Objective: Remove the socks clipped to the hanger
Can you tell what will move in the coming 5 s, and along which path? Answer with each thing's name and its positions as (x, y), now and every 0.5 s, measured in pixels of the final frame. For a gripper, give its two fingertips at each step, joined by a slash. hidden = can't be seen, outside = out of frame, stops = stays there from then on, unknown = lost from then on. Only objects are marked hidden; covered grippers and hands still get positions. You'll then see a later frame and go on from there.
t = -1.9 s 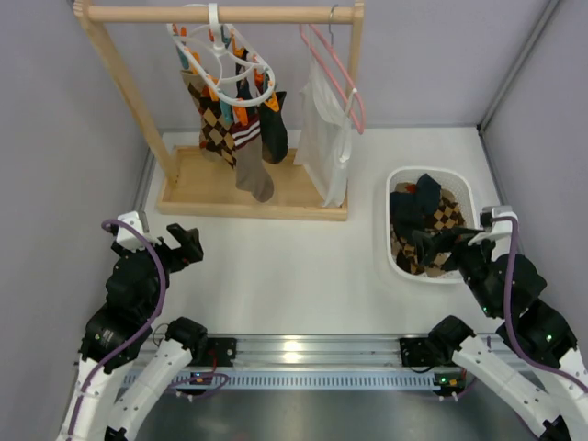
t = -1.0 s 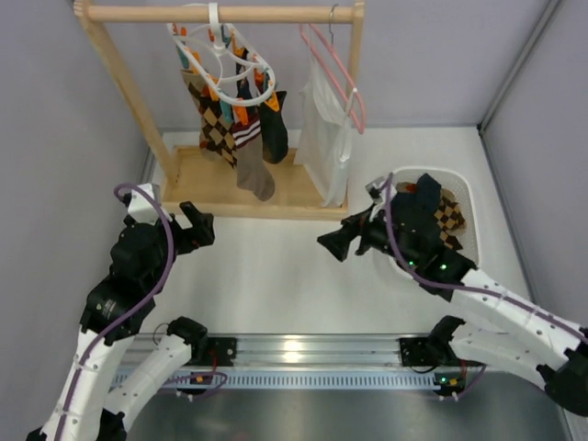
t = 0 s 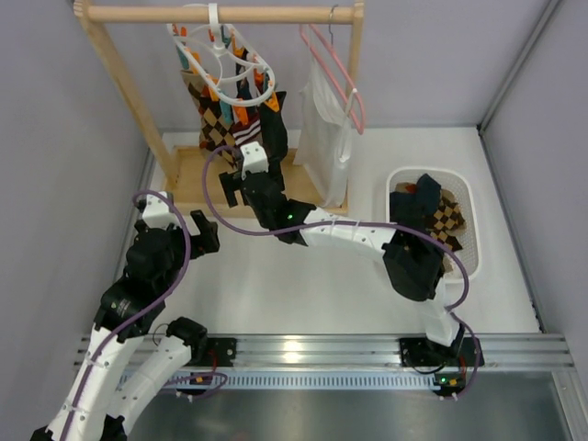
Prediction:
brown sock with striped cuff: (251, 154) (251, 154) (261, 158) (266, 170) (270, 174) (273, 180) (274, 195) (309, 217) (397, 216) (436, 219) (444, 218)
dark brown argyle sock: (221, 136) (222, 137) (227, 137) (229, 142) (233, 146) (235, 147) (235, 149) (234, 147) (230, 141) stops
robot's left gripper: (180, 229)/(215, 223) (179, 229)/(215, 223) (201, 157)/(233, 153) (234, 129)/(266, 119) (230, 118)/(260, 108) (243, 109)/(268, 102) (256, 107)/(263, 105) (252, 112)/(269, 107) (225, 178)/(253, 171) (193, 217)/(226, 215) (187, 224)/(220, 220)
robot's right gripper: (230, 184)/(263, 172) (259, 178)/(260, 178) (269, 190)/(270, 190) (269, 203)/(270, 203) (274, 209)/(275, 209) (274, 209)/(275, 208) (272, 211)/(273, 211) (297, 222)/(299, 221) (381, 215)/(383, 214) (431, 202)/(448, 205) (386, 195)/(418, 193)

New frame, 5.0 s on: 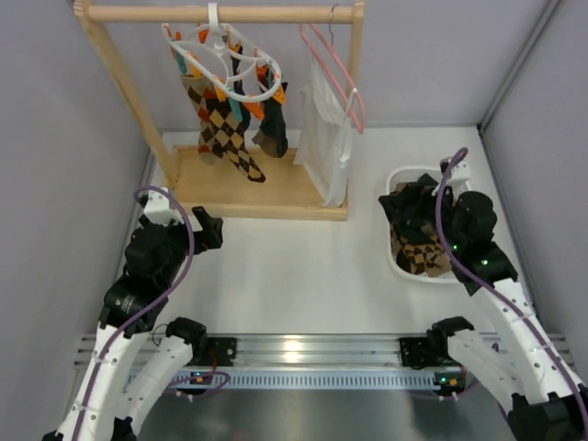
dark brown argyle sock: (231, 138) (231, 138) (230, 138) (231, 138) (248, 154) (268, 154) (285, 158) (289, 160) (290, 158) (301, 189) (334, 215)
tan and orange argyle sock: (205, 119) (205, 119) (205, 119) (205, 119) (208, 119) (211, 116) (221, 136) (220, 137) (225, 143) (222, 137) (223, 142)
navy sock: (242, 94) (242, 94) (242, 94) (242, 94) (242, 94) (239, 95) (239, 98) (238, 102) (232, 99) (233, 103) (226, 99)
black sock: (275, 121) (275, 121) (275, 119) (274, 119) (276, 118) (276, 109) (283, 105) (282, 102) (280, 103) stops
robot's left gripper: (186, 224)/(220, 219) (183, 225)/(217, 219) (184, 225)/(217, 220) (187, 226)/(220, 221) (192, 222)/(225, 218) (185, 155)/(220, 149) (223, 113)/(255, 110) (217, 97)/(239, 90) (240, 89)/(253, 86) (250, 84)/(254, 83) (241, 99)/(257, 96)
robot's right gripper: (379, 197)/(409, 194) (274, 234)/(298, 212) (243, 165)/(263, 147) (238, 168)/(240, 164) (258, 195)/(258, 194) (284, 210)/(284, 210) (309, 208)/(309, 207) (311, 208)/(311, 207) (313, 209)/(313, 209) (313, 212)/(313, 211) (332, 213)/(332, 212)

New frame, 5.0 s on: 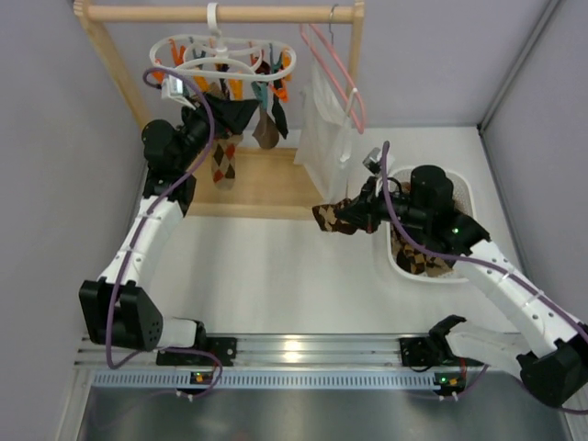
dark brown argyle sock: (336, 217) (391, 214) (412, 205) (416, 200) stops
tan and orange argyle sock: (223, 142) (216, 129) (216, 130) (216, 130) (217, 131) (216, 130) (217, 130) (223, 132) (238, 137) (256, 138) (267, 142)
navy sock: (225, 98) (220, 96) (220, 96) (220, 96) (223, 96) (221, 96) (220, 96) (220, 97) (220, 101) (216, 115) (212, 124)
black sock: (277, 105) (271, 100) (274, 103) (274, 102) (275, 107) (275, 104) (275, 104) (274, 103) (273, 100) (258, 89) (245, 81)
second brown sock with striped cuff: (265, 110) (257, 112) (260, 111) (259, 112) (263, 111) (259, 112) (260, 112) (259, 111) (257, 108) (246, 105) (234, 101)
robot's left gripper: (239, 102)/(256, 99) (201, 165)/(225, 150) (186, 204)/(216, 194) (173, 211)/(207, 203) (170, 211)/(204, 202) (186, 182)/(219, 175) (197, 150)/(230, 149) (223, 148)/(228, 148) (253, 159)/(253, 159) (273, 168)/(273, 168) (278, 167)/(278, 167)
robot's right gripper: (335, 212)/(336, 212) (398, 199)/(399, 199) (425, 178)/(426, 178) (404, 206)/(408, 207) (406, 173)/(433, 179) (389, 186)/(413, 180) (383, 229)/(402, 199) (379, 233)/(396, 202) (380, 196)/(399, 176) (309, 122)/(341, 102) (248, 123)/(277, 102)

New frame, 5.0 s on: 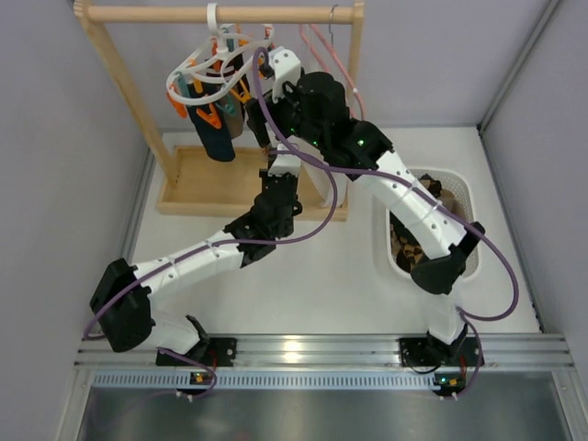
tan and orange argyle sock: (268, 142) (273, 143) (275, 143) (282, 163) (283, 187) (291, 217) (326, 248) (409, 224) (437, 250) stops
second brown sock with striped cuff: (233, 101) (244, 109) stops
robot's left gripper: (279, 167)/(279, 167) (287, 169)/(287, 169) (287, 167)/(287, 167) (283, 166)/(283, 166) (283, 177)/(283, 177) (274, 195)/(274, 195) (331, 241)/(331, 241) (415, 216)/(415, 216) (421, 205)/(447, 225) (324, 226)/(356, 240) (220, 200)/(251, 189)
robot's right gripper: (247, 123)/(276, 102) (238, 96)/(268, 75) (233, 91)/(257, 73) (236, 81)/(240, 77) (232, 100)/(247, 87) (272, 126)/(307, 98) (400, 192)/(440, 179) (455, 208)/(494, 201) (454, 211)/(493, 204) (432, 215)/(471, 209) (389, 216)/(423, 204)

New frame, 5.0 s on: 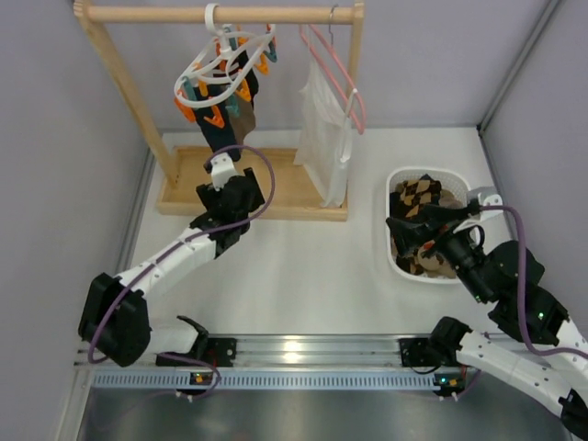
navy sock: (219, 123) (219, 123) (219, 123) (219, 123) (218, 123) (211, 124) (230, 134) (248, 146) (267, 139) (278, 134) hidden
white clip hanger: (225, 64) (225, 64) (225, 64) (225, 64) (225, 64) (226, 64) (226, 64) (231, 63) (235, 59) stops
black sock: (251, 88) (251, 88) (251, 88) (251, 88) (251, 88) (253, 88) (248, 89) (229, 97) (200, 122) (202, 134) (202, 125)
second brown sock with striped cuff: (243, 108) (243, 108) (243, 108) (243, 108) (243, 109) (243, 110) (242, 109) (235, 118) (225, 137) (224, 145) (227, 138)
robot's left gripper: (220, 200)/(250, 189) (195, 198)/(220, 184) (178, 157)/(197, 153) (195, 138)/(209, 145) (212, 130)/(224, 138) (215, 135)/(215, 135) (235, 149)/(235, 149) (268, 173)/(268, 173) (280, 168)/(280, 168) (286, 159)/(286, 159) (290, 155)/(290, 155)
robot's right gripper: (389, 216)/(423, 204) (365, 225)/(398, 206) (359, 238)/(387, 212) (351, 249)/(376, 220) (348, 253)/(371, 223) (344, 254)/(367, 224) (351, 246)/(375, 218) (355, 211)/(384, 191) (334, 162)/(370, 143) (282, 118)/(319, 97) (233, 136)/(258, 115)

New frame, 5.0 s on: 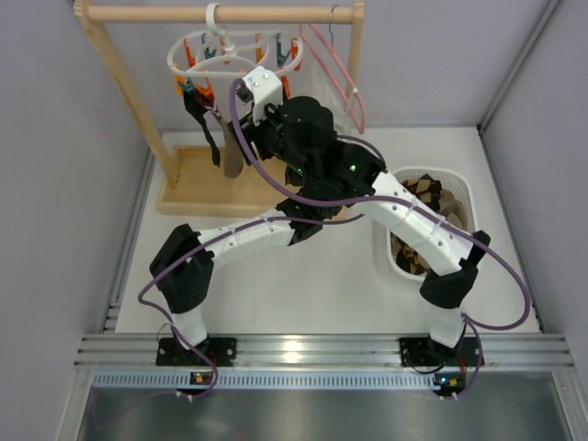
navy sock: hidden hidden hidden hidden (284, 163) (280, 191) (307, 222) (359, 260) (405, 250) (438, 238) (432, 232)
black sock: (202, 125) (202, 132) (204, 134) stops
robot's left gripper: (290, 155)/(290, 155) (290, 155)/(290, 155) (292, 154)/(292, 154) (292, 152)/(292, 152) (291, 153)/(291, 153) (277, 185)/(277, 185) (289, 224)/(289, 224) (365, 255)/(365, 255) (442, 224)/(447, 227) (369, 231)/(398, 247) (241, 227)/(273, 221)
robot's right gripper: (233, 136)/(258, 115) (228, 108)/(252, 89) (245, 91)/(265, 76) (244, 87)/(261, 75) (247, 78)/(254, 73) (229, 137)/(255, 113) (296, 163)/(330, 132) (416, 199)/(453, 183) (446, 204)/(483, 193) (443, 211)/(479, 199) (373, 223)/(405, 203)

